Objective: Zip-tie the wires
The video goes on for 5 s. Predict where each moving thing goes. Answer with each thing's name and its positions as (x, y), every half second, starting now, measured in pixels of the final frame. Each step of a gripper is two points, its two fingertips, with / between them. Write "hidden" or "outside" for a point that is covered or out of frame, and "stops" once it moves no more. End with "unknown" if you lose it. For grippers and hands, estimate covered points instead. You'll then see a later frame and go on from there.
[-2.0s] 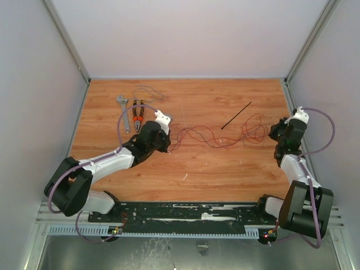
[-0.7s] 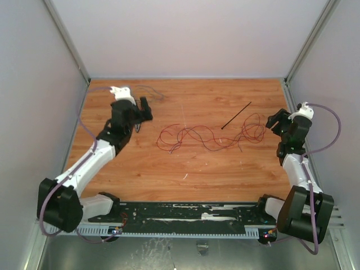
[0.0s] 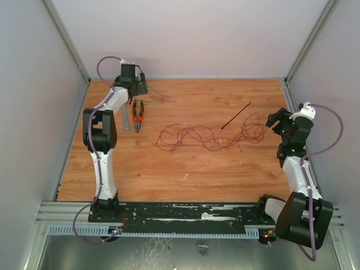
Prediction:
yellow wire: (147, 96) (147, 96) (147, 96) (147, 96) (147, 95) (142, 88) (140, 83) (146, 74) (158, 63) (163, 67) (160, 64)
left gripper: (147, 93)/(134, 96) (148, 100)/(135, 100) (141, 103)/(133, 103) (138, 104)/(134, 104) (137, 102)/(136, 102) (135, 76)/(134, 76) (137, 61)/(137, 60) (145, 48)/(145, 47) (153, 38)/(152, 35) (152, 37)/(152, 35) (151, 40)/(151, 37)
right gripper: (266, 125)/(269, 116) (266, 125)/(269, 116) (266, 125)/(269, 116) (266, 125)/(268, 116) (265, 125)/(268, 116) (253, 122)/(249, 111) (243, 121)/(235, 108) (227, 111)/(229, 100) (194, 100)/(207, 86) (169, 99)/(181, 85) (165, 91)/(177, 78)

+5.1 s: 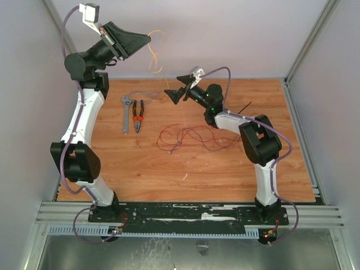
yellow wire: (160, 64) (164, 67) (180, 79) (205, 99) (209, 118) (210, 122) (208, 127) (209, 134) (210, 137) stops
left gripper: (151, 40)/(151, 38) (152, 48)/(151, 45) (154, 68)/(154, 66) (162, 98)/(162, 97) (160, 116)/(160, 115) (165, 117)/(165, 116) (166, 131)/(165, 130) (166, 133)/(168, 130) (164, 139)/(168, 132) (176, 147)/(178, 137) (179, 148)/(181, 140)
right gripper: (164, 91)/(177, 78) (177, 86)/(182, 81) (215, 79)/(215, 77) (236, 93)/(237, 91) (235, 113)/(235, 112) (232, 116)/(233, 115) (235, 116)/(236, 115) (241, 117)/(241, 116) (241, 123)/(242, 122) stops

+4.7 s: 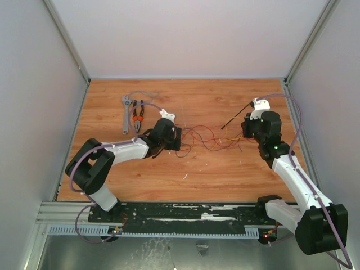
left gripper: (179, 150)/(181, 138) (178, 148)/(180, 141) (178, 146)/(179, 143) (177, 146)/(178, 144) (164, 146)/(165, 145) (157, 146)/(158, 145) (156, 139)/(155, 138) (152, 119)/(147, 120) (148, 100)/(138, 103) (142, 93)/(132, 97) (137, 90)/(131, 93)
right gripper: (241, 125)/(242, 124) (241, 125)/(242, 124) (241, 125)/(242, 124) (242, 125)/(242, 124) (244, 130)/(245, 128) (249, 139)/(250, 137) (250, 138)/(252, 136) (247, 132)/(253, 132) (244, 126)/(253, 128) (243, 123)/(253, 126) (243, 122)/(253, 125)

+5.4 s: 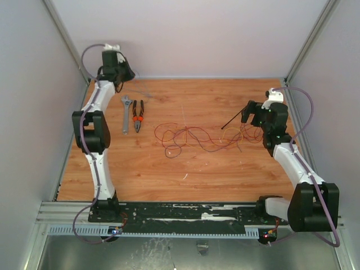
blue wire: (139, 87) (154, 51) (166, 80) (178, 105) (177, 105) (181, 101) (187, 97) (184, 87) (184, 81) (187, 84) (198, 88)
left gripper: (135, 76)/(134, 75) (137, 32)/(136, 31) (155, 59)/(154, 56) (170, 82)/(170, 79) (170, 83)/(169, 81) (171, 87)/(171, 85) (173, 107)/(172, 105) (171, 115)/(171, 113) (170, 112)/(169, 110) (171, 103)/(170, 101) (176, 94)/(175, 92)
right gripper: (242, 122)/(252, 124) (241, 121)/(238, 106) (214, 116)/(221, 97) (190, 111)/(204, 90) (189, 106)/(194, 99) (197, 95)/(199, 93) (204, 77)/(207, 74) (198, 58)/(201, 54) (196, 47)/(198, 44) (202, 52)/(205, 49) (220, 68)/(223, 65)

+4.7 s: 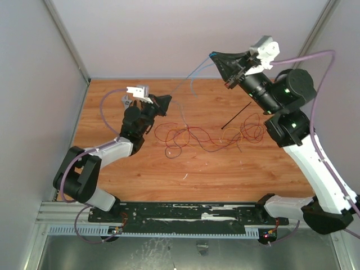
blue wire: (190, 84) (205, 92) (217, 96) (209, 98) (209, 119) (211, 126) (214, 132) (214, 134) stops
left gripper: (172, 97)/(171, 96) (179, 91)/(178, 89) (175, 88)/(174, 87) (159, 96)/(158, 95) (156, 108)/(155, 107) (162, 120)/(159, 119) (168, 132)/(163, 131) (169, 129)/(161, 127) (168, 119)/(156, 117) (167, 118)/(160, 112) (165, 125)/(169, 111)
right gripper: (209, 55)/(212, 52) (229, 78)/(232, 75) (240, 82)/(243, 78) (243, 83)/(246, 80) (256, 123)/(256, 122) (256, 127)/(257, 126) (257, 130)/(258, 129) (256, 126)/(261, 127) (254, 119)/(263, 122) (241, 117)/(252, 120) (222, 119)/(232, 121)

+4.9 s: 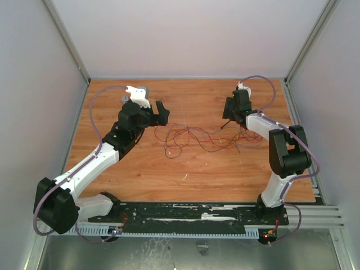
black zip tie: (236, 115) (236, 115) (235, 115) (223, 108) (215, 102) (207, 96) (199, 98) (200, 113) (201, 122) stops
left gripper: (165, 125)/(169, 111) (166, 126)/(171, 112) (166, 127)/(171, 114) (164, 127)/(170, 114) (166, 121)/(172, 111) (168, 115)/(175, 108) (184, 104)/(192, 97) (190, 103)/(197, 95) (185, 105)/(192, 97) (174, 110)/(180, 99) (170, 111)/(177, 100)
right gripper: (223, 118)/(233, 120) (220, 121)/(228, 124) (218, 123)/(223, 125) (217, 123)/(218, 124) (214, 118)/(216, 119) (212, 113)/(213, 114) (203, 112)/(204, 112) (202, 112)/(205, 112) (203, 122)/(204, 117) (205, 140)/(202, 126) (206, 145)/(202, 131)

